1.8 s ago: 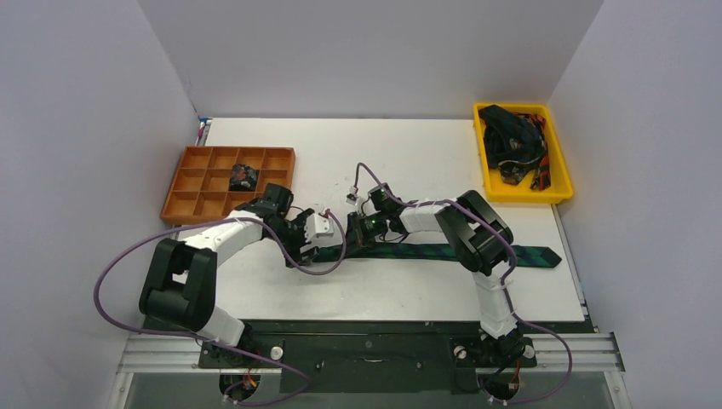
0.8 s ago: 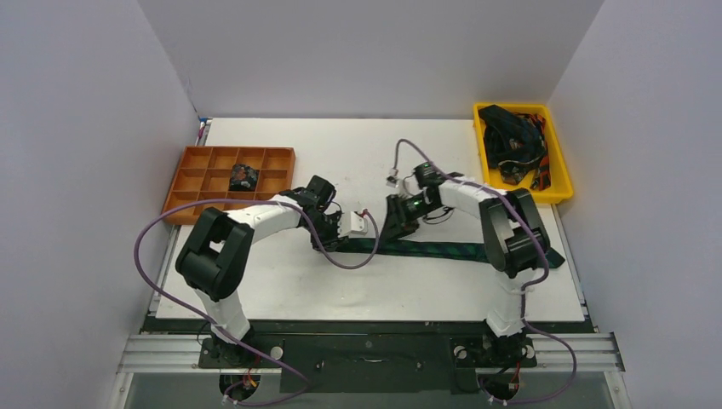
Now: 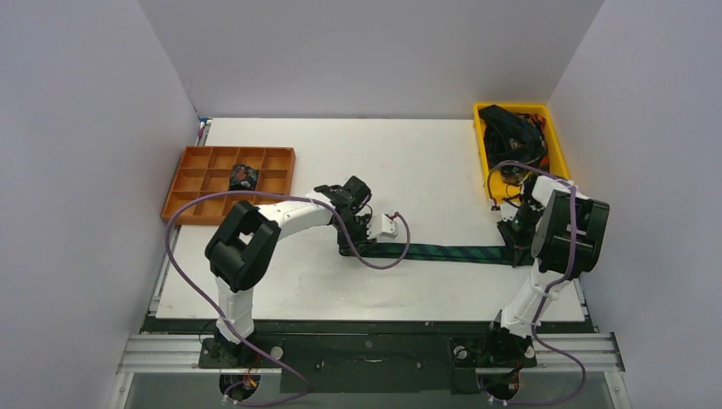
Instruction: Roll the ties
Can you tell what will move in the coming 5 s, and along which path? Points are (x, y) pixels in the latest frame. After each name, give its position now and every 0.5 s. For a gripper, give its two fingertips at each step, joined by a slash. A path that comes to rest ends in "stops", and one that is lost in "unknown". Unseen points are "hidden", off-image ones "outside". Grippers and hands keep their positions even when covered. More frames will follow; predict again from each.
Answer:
dark green striped tie: (463, 253) (469, 248) (483, 247) (489, 249) stops
robot's left gripper: (357, 251)/(357, 256) (385, 248)/(385, 253) (385, 250)/(385, 256) (385, 250)/(385, 257) (384, 247)/(386, 262) (369, 248)/(372, 266) (385, 252)/(385, 259) (394, 246)/(395, 255) (391, 242)/(394, 259) (383, 241)/(385, 254) (382, 242)/(383, 252)
robot's right gripper: (513, 267)/(516, 266) (538, 257)/(542, 256) (442, 242)/(451, 244) (390, 243)/(396, 245) (393, 250)/(393, 250) stops

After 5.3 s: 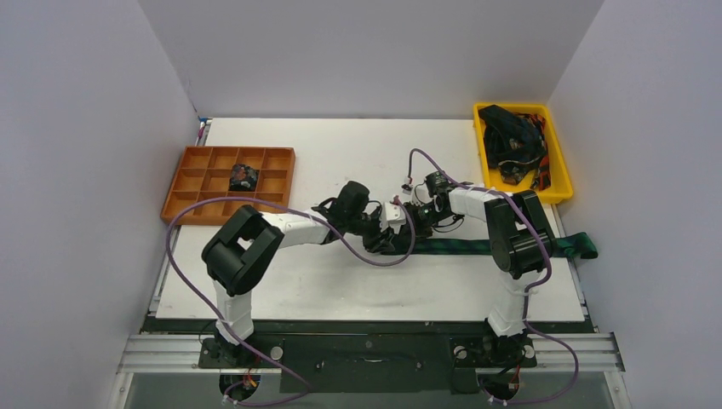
robot's left gripper: (394, 240)/(395, 248) (396, 244)/(398, 250) (394, 245)/(395, 251) (393, 243)/(394, 253) (390, 236)/(394, 257) (400, 247)/(400, 253) (383, 243)/(384, 260) (396, 246)/(397, 254) (407, 247)/(408, 256) (403, 249)/(403, 255) (401, 249)/(401, 254)
robot's right gripper: (395, 246)/(395, 246) (396, 244)/(396, 244) (400, 235)/(406, 237) (396, 245)/(396, 245) (405, 249)/(405, 249) (404, 249)/(404, 249) (406, 253)/(406, 253) (406, 253)/(406, 253) (406, 253)/(406, 253) (412, 247)/(417, 249) (401, 245)/(406, 246)

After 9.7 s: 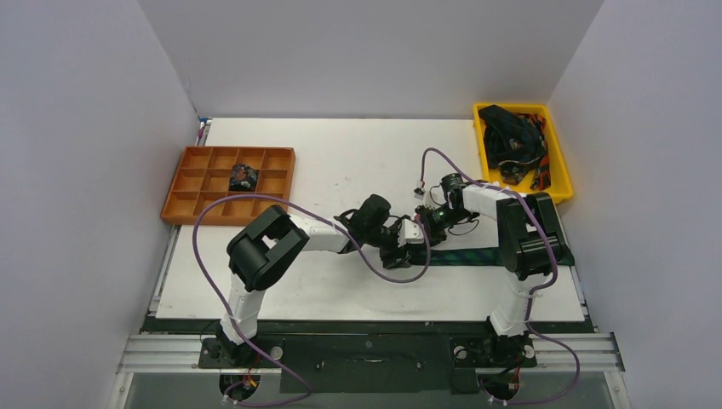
robot's left gripper: (409, 247)/(410, 265) (406, 248)/(407, 262) (395, 244)/(397, 262) (404, 253)/(405, 259) (397, 250)/(398, 256) (397, 250)/(398, 256) (397, 250)/(398, 256) (397, 250)/(398, 256) (397, 250)/(398, 256) (396, 248)/(398, 258) (388, 247)/(392, 267)

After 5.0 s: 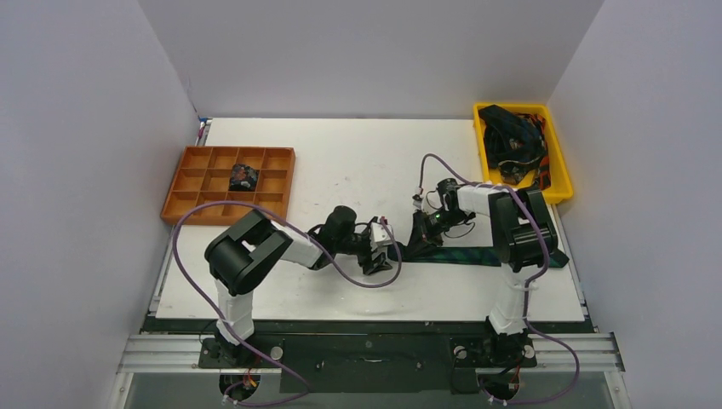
robot's left gripper: (389, 247)/(392, 267) (404, 250)/(405, 260) (402, 252)/(402, 259) (402, 251)/(403, 258) (401, 251)/(402, 258) (397, 244)/(400, 261) (399, 243)/(402, 265) (411, 249)/(411, 256) (404, 248)/(405, 254) (403, 246)/(405, 256) (399, 241)/(403, 262)
robot's right gripper: (405, 257)/(405, 257) (404, 258)/(404, 258) (406, 252)/(415, 254) (400, 251)/(405, 253) (399, 249)/(405, 252) (410, 255)/(410, 255) (413, 256)/(413, 256) (412, 255)/(413, 255) (403, 241)/(411, 244) (406, 246)/(406, 246) (420, 250)/(420, 250)

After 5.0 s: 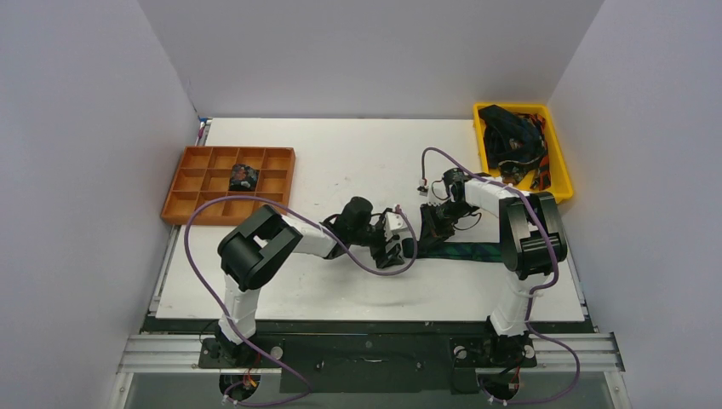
robot's left gripper: (400, 241)/(405, 262) (417, 246)/(418, 254) (407, 248)/(409, 256) (407, 248)/(409, 256) (400, 243)/(404, 264) (409, 242)/(413, 260) (417, 248)/(418, 254) (409, 246)/(410, 252) (408, 245)/(409, 251) (397, 238)/(403, 262) (396, 239)/(405, 264)
robot's right gripper: (420, 250)/(420, 250) (419, 249)/(420, 249) (408, 248)/(420, 252) (414, 255)/(414, 255) (418, 256)/(418, 256) (418, 256)/(418, 256) (420, 255)/(421, 255) (423, 243)/(432, 247) (417, 244)/(417, 244) (435, 248)/(435, 248) (425, 251)/(425, 251)

